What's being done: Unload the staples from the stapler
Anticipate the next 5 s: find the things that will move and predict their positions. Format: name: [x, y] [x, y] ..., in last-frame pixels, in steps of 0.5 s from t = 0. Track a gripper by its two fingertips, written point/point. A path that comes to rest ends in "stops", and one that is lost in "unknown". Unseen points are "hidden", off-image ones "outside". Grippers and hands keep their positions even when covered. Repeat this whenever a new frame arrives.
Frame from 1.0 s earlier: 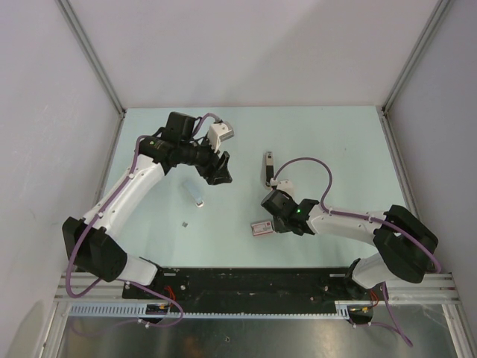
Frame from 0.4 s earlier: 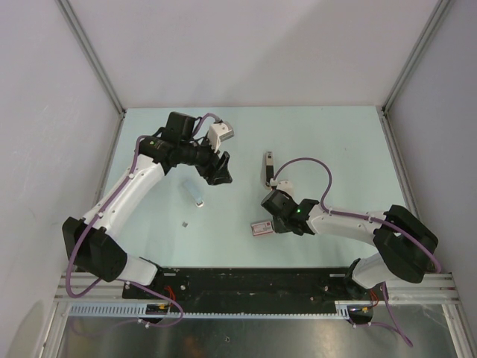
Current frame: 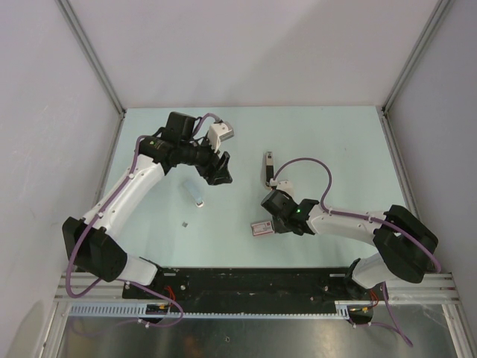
robot's left gripper: [223, 166]/[232, 180] [226, 170]/[235, 185] [237, 202]/[241, 216] [244, 212]/[247, 225] [244, 213]/[245, 226] [246, 212]/[247, 226] [247, 212]/[248, 226] [248, 213]/[249, 226] [248, 213]/[249, 226] [248, 213]/[249, 226] [236, 185]/[243, 208]
robot's right gripper: [277, 226]/[282, 225] [283, 212]/[286, 212] [292, 219]/[293, 219] [286, 224]/[287, 225] [288, 220]/[289, 220] [286, 221]/[287, 221] [283, 221]/[283, 221] [277, 224]/[277, 224] [271, 228]/[271, 228] [272, 227]/[275, 228] [272, 214]/[290, 220]

